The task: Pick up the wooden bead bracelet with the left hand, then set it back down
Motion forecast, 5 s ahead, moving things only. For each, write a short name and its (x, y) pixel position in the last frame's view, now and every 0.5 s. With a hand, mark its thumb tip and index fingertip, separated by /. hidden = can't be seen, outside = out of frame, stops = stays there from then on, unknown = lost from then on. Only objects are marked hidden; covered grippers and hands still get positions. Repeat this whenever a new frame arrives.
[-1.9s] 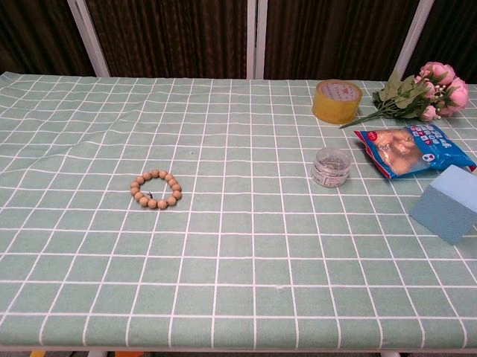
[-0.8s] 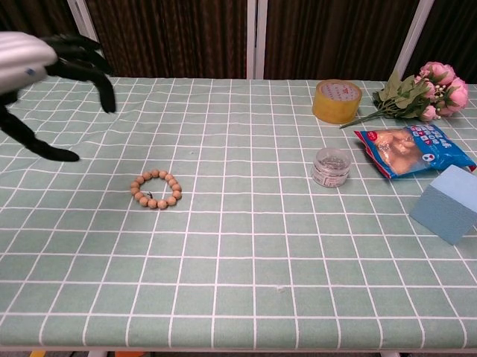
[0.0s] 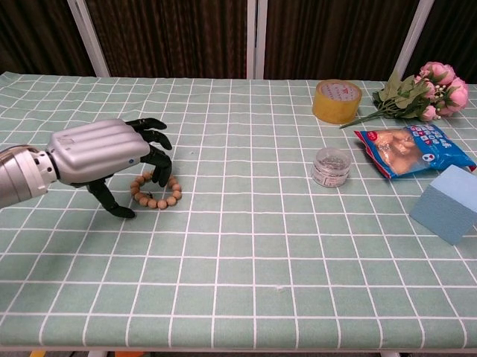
wooden bead bracelet: (156, 189) (156, 189) (151, 190) (140, 183) (133, 135) (124, 118) (108, 107) (92, 106) (95, 110) (98, 111) (108, 112)
left five-fingered robot hand: (133, 215)/(162, 185) (140, 206)/(154, 190) (142, 206)/(143, 195) (142, 188)/(133, 181) (130, 123)/(124, 117) (115, 86)/(127, 101) (105, 69)/(117, 91) (97, 65)/(100, 91) (94, 71)/(99, 93) (89, 71)/(100, 93) (89, 87)/(104, 95)

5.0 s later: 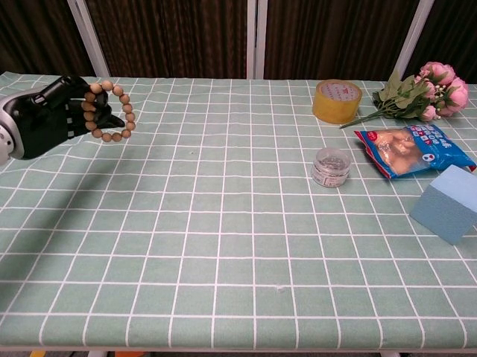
wooden bead bracelet: (108, 112) (109, 105) (113, 105) (113, 108) (112, 109) (110, 108) (112, 108) (116, 108) (114, 104) (125, 117) (153, 173)
left five-fingered robot hand: (89, 87)/(104, 95) (98, 85)/(115, 94) (83, 69)/(121, 95) (100, 82)/(121, 99) (104, 87)/(118, 100) (100, 83)/(114, 100) (95, 81)/(113, 100) (98, 88)/(114, 100) (103, 90)/(124, 95) (108, 87)/(126, 99) (121, 118)/(122, 101)

